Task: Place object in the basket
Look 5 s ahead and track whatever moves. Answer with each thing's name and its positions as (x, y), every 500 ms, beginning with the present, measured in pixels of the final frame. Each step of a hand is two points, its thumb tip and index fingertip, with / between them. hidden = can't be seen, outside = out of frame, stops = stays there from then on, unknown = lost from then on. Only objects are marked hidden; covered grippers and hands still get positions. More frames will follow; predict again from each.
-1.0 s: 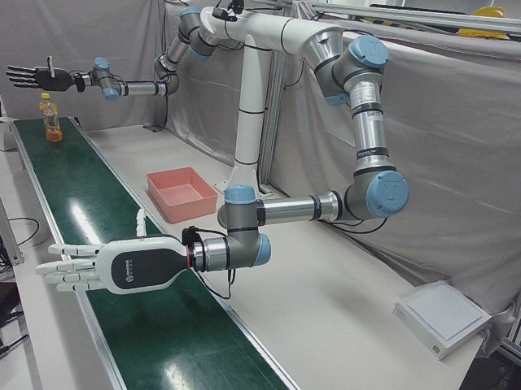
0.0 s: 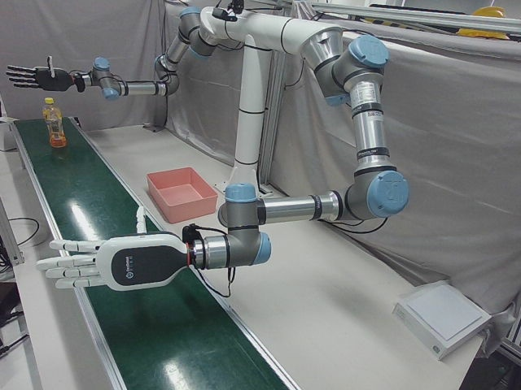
orange drink bottle with yellow cap: (55, 124) (57, 128) (59, 131) (61, 134) (63, 137) (66, 141) (69, 145) (71, 149) (74, 153) (77, 158) (80, 162)
right five-fingered robot hand: (141, 208)/(50, 245) (141, 207)/(50, 244) (141, 206)/(50, 242) (141, 206)/(51, 241) (141, 206)/(51, 241) (141, 207)/(50, 244) (141, 208)/(49, 247) (141, 208)/(48, 247) (140, 205)/(48, 242) (140, 203)/(48, 238) (135, 195)/(48, 225)

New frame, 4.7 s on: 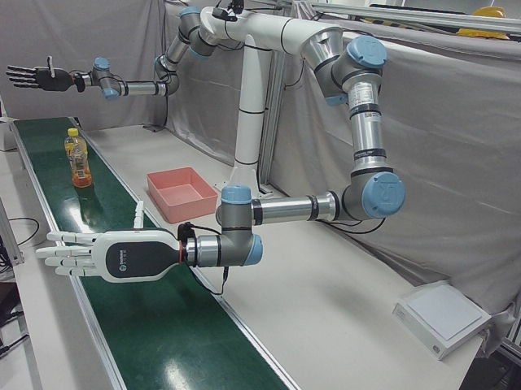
orange drink bottle with yellow cap: (78, 159) (82, 164) (85, 169) (89, 175) (92, 180) (100, 180) (103, 168) (126, 157) (150, 146) (166, 145) (173, 158)
right five-fingered robot hand: (140, 202)/(48, 236) (132, 191)/(48, 219) (125, 180)/(49, 202) (124, 170)/(53, 187) (125, 161)/(59, 174) (115, 166)/(76, 172) (119, 155)/(87, 159) (139, 146)/(112, 148) (161, 137)/(137, 138) (176, 137)/(154, 137) (183, 139)/(155, 139)

